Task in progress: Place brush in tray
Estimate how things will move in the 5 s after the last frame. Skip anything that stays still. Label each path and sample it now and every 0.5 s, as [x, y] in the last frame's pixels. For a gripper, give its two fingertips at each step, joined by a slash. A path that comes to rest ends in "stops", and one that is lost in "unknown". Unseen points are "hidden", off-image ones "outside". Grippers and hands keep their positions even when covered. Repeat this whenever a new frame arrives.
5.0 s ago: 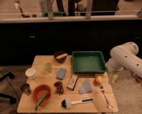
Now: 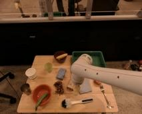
robot's right gripper: [75, 94]/[73, 77] [74, 95]/[72, 79] [70, 97]/[69, 80] [68, 96]/[67, 83] [76, 102]/[75, 85] [76, 107]/[76, 89] [76, 109]/[76, 91] [76, 111]/[76, 94] [76, 109]/[75, 96] [76, 109]/[76, 94] [76, 107]/[76, 98]

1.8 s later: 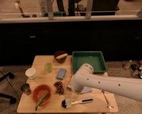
robot's right gripper: [72, 100]/[71, 83] [77, 105]/[76, 87] [76, 108]/[76, 90] [76, 110]/[76, 93] [76, 110]/[76, 95] [76, 108]/[76, 95] [76, 108]/[76, 96] [77, 108]/[77, 97] [78, 105]/[78, 97] [78, 105]/[77, 95] [78, 107]/[78, 93]

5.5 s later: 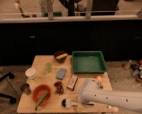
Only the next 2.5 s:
white dish brush with black bristles: [77, 104] [77, 104] [78, 104] [78, 104] [77, 99] [76, 94]
robot's right gripper: [78, 110]/[78, 92] [78, 110]/[78, 94] [78, 106]/[78, 100] [79, 104]/[79, 103] [80, 106]/[80, 105] [78, 96]/[78, 95]

